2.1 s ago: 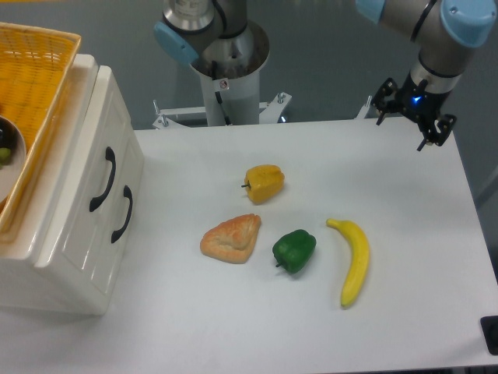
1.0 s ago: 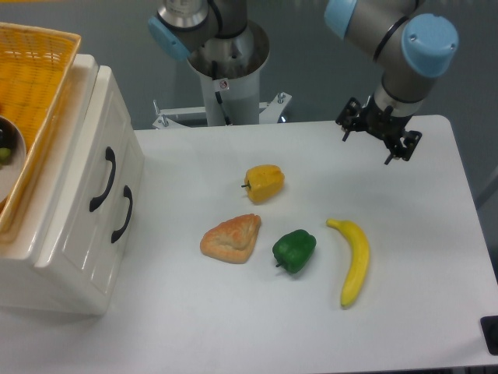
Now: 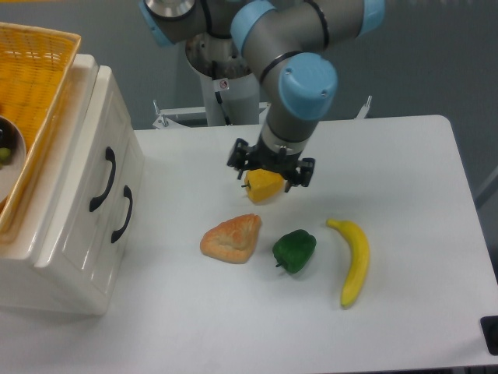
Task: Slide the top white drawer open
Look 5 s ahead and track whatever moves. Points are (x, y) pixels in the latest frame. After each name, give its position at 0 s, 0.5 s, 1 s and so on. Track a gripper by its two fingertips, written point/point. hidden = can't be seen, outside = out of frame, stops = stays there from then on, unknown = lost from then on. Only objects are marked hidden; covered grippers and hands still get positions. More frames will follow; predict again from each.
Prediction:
gripper: (282, 188)/(239, 177) (242, 195)/(197, 186) (200, 196)/(154, 187) (165, 193)/(118, 182) (157, 194)/(110, 183) (157, 195)/(111, 184) (153, 194)/(106, 182) (150, 193)/(104, 181) (150, 193)/(104, 182) stops

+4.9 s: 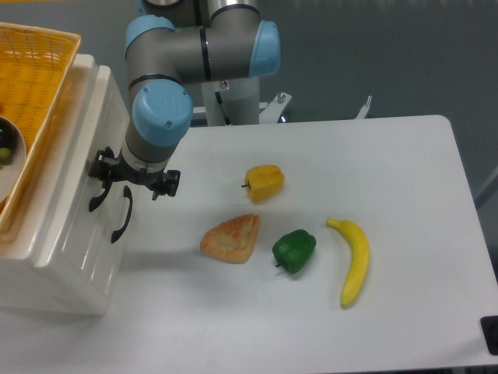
top white drawer: (79, 171) (82, 172) (86, 173) (89, 174) (93, 175) (97, 175) (99, 175) (102, 176) (106, 176) (108, 176) (110, 177)
gripper: (153, 194)/(107, 183) (156, 197)/(110, 186) (164, 197)/(119, 187) (167, 199)/(122, 188) (177, 199)/(132, 187) (187, 200)/(143, 187) (189, 200)/(145, 187) (198, 200)/(154, 187) (209, 200)/(165, 188) (216, 201)/(172, 188) (218, 201)/(175, 187)

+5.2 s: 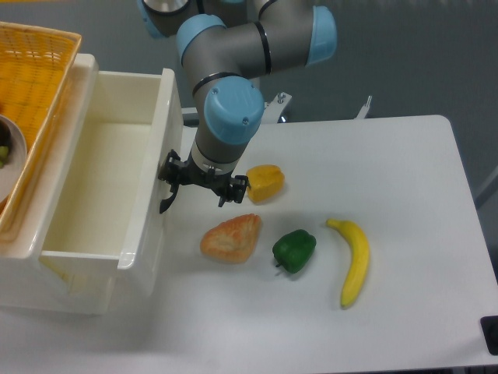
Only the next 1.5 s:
gripper: (219, 202)/(175, 188) (218, 204)/(175, 191) (219, 202)/(175, 189) (232, 200)/(187, 187)

